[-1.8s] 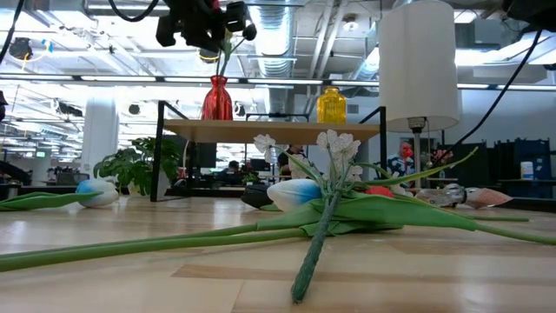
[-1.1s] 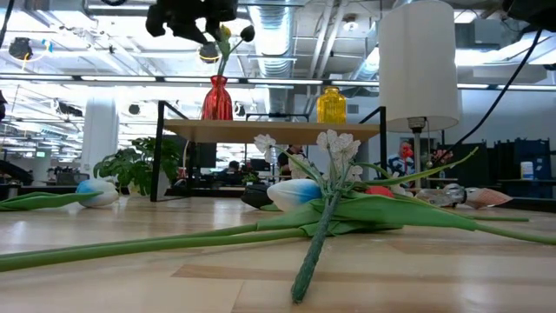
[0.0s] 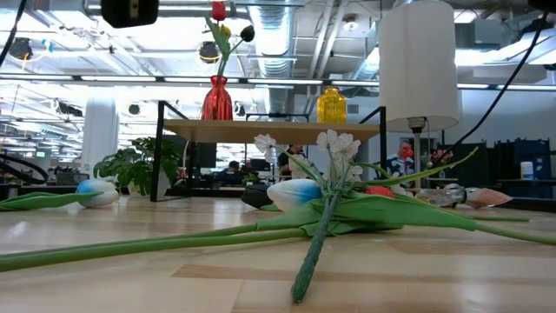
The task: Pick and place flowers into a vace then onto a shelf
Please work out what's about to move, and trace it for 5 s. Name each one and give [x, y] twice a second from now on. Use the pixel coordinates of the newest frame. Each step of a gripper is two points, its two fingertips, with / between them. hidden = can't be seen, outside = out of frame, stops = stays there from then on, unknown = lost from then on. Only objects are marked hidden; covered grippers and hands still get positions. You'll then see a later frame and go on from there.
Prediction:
white flower bunch with green stem: [324, 193] [324, 193] [324, 193] [324, 193] [324, 193] [331, 199] [331, 182] [304, 118] [282, 66] hidden hidden
robot's left gripper: outside [147, 1]/outside outside [12, 19]/outside [29, 25]/outside [28, 24]/outside [31, 24]/outside [40, 25]/outside outside outside outside
robot's right gripper: outside outside [346, 88]/[367, 114] [342, 114]/[365, 133] [337, 168]/[361, 182] [317, 199]/[341, 213] [320, 196]/[323, 197] [312, 162]/[313, 162] [291, 36]/[292, 37] outside outside

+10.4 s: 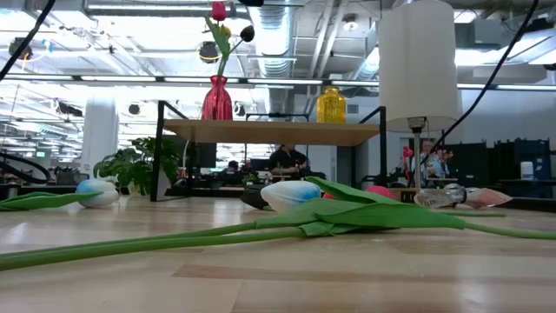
white flower bunch with green stem: hidden hidden hidden hidden hidden [361, 7] [354, 7] [348, 7] [343, 8] [339, 9] [332, 10]

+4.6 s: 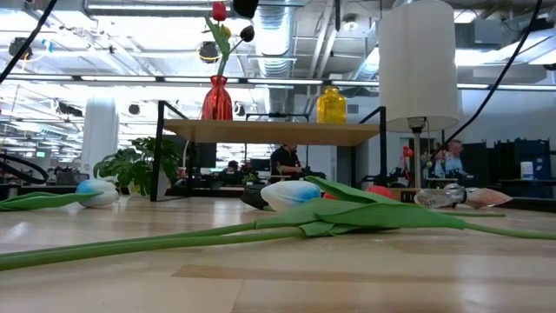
white flower bunch with green stem: [338, 9] [331, 11] [329, 11] [335, 9] [335, 9] [337, 11] [367, 15] [362, 16] [346, 17] [330, 17] [318, 18]
robot's left gripper: outside outside outside outside outside outside outside [295, 1]/outside outside [279, 4]/outside [285, 14]/[305, 1]

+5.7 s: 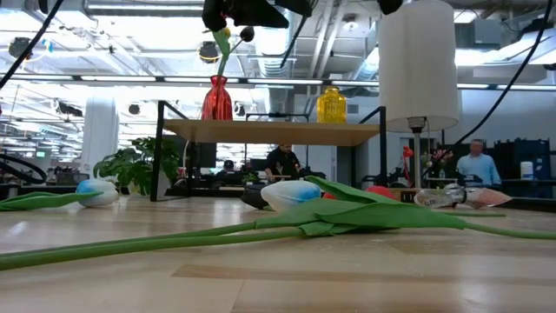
robot's left gripper: [288, 22]/[308, 12] [291, 19]/[311, 10] [302, 17]/[309, 13] [309, 20]/[316, 16] [307, 28]/[320, 20] [317, 31]/[323, 27] [312, 28]/[317, 25] [312, 28]/[318, 25] [314, 27]/[316, 25] [317, 22]/[317, 21] [308, 3]/[308, 3]
robot's right gripper: outside outside outside [306, 3]/[306, 3] [307, 7]/[307, 7] [307, 3]/[307, 3] [309, 9]/[309, 9] [309, 9]/[309, 9] [309, 10]/[309, 11] [301, 5]/[310, 14] outside/[348, 9]

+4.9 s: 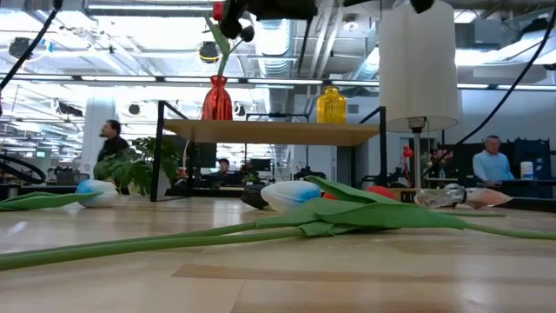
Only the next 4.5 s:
white flower bunch with green stem: [310, 19] hidden hidden hidden hidden [238, 10] [232, 11] [225, 13] [218, 14] [215, 17]
robot's left gripper: [313, 12]/[314, 12] outside outside outside outside outside outside outside outside outside
robot's right gripper: outside/[338, 10] outside outside outside outside outside outside outside outside outside

